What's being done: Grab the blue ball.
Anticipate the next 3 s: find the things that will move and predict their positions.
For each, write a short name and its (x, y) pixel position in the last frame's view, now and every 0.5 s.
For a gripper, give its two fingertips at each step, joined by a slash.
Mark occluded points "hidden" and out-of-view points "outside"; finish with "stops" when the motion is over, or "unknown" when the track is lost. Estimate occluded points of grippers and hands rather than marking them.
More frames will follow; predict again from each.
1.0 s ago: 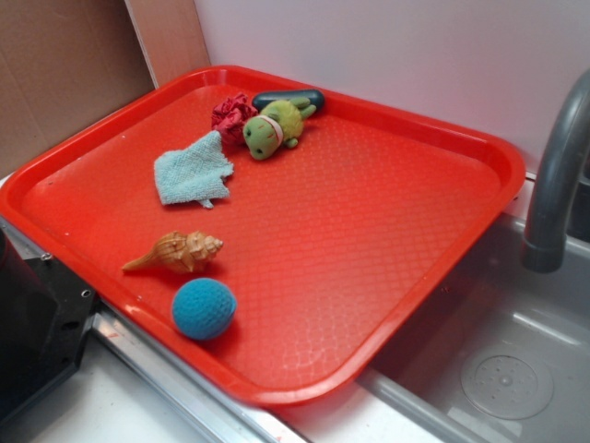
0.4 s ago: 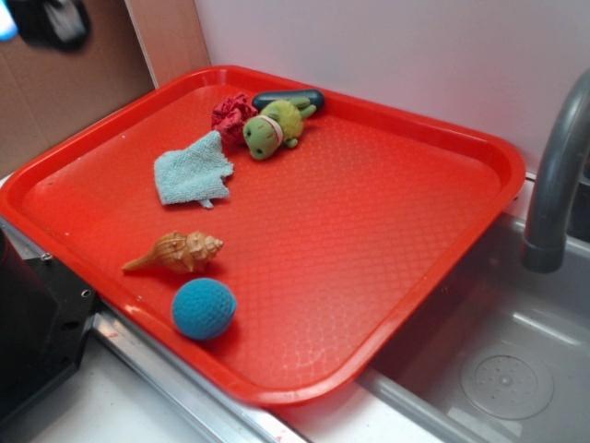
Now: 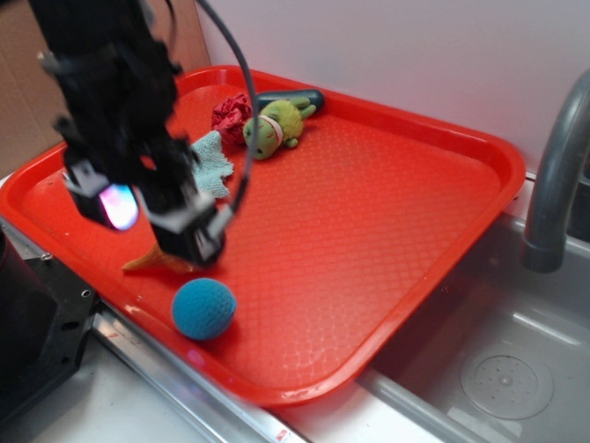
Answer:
blue crocheted ball: (204, 309) (204, 309) (198, 313) (184, 296) (204, 284) (193, 295) (201, 293)
robot's right gripper: (118, 215)/(184, 239) (184, 291)/(245, 339) (182, 303)/(241, 359) (141, 295)/(201, 337) (140, 306)/(200, 345) (163, 284)/(213, 320) (193, 298)/(244, 332)

